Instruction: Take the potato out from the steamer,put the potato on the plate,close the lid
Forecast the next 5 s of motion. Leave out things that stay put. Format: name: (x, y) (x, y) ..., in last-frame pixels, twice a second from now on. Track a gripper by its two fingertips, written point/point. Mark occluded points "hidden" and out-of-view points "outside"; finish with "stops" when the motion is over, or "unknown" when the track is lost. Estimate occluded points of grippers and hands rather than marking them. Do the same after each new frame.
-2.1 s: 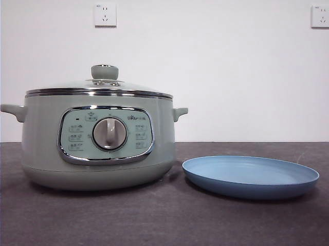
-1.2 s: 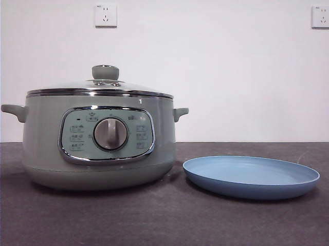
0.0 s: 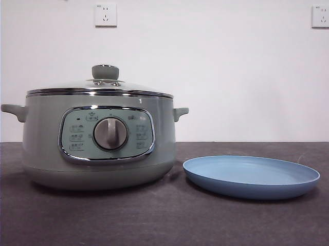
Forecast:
glass steamer lid: (100, 84) (100, 84) (100, 84) (100, 84) (100, 75) (99, 28) hidden hidden hidden hidden hidden
left gripper: outside (90, 64)/(126, 51) (87, 75)/(124, 65) (91, 79)/(127, 70) (94, 66)/(117, 64) (91, 16)/(112, 15) outside outside outside outside outside
right gripper: outside outside outside outside outside outside outside (106, 48)/(149, 69) (93, 95)/(135, 103) (86, 128)/(129, 132) (90, 109)/(121, 107)

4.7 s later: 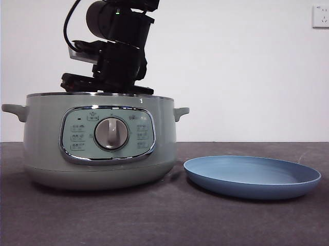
glass steamer lid: hidden hidden hidden hidden hidden hidden hidden hidden hidden (97, 0) (97, 17)
brown potato: hidden (107, 94) hidden hidden hidden (248, 98) (245, 158) (252, 164) (251, 163) (241, 165) (243, 165)
right gripper: (87, 135)/(122, 137) (91, 93)/(120, 88) outside outside outside (229, 99)/(263, 92) (225, 157)/(258, 155) (222, 173)/(267, 178) (216, 104)/(264, 116) outside outside

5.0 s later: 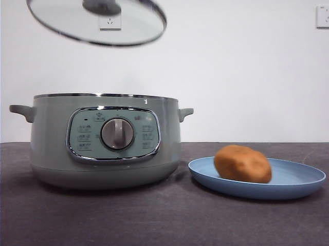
glass steamer lid: (97, 15) (103, 46) (109, 76) (101, 84) stops
left gripper: outside outside (101, 65)/(121, 62) (97, 76)/(119, 74) (88, 63)/(123, 53) outside outside outside outside outside outside

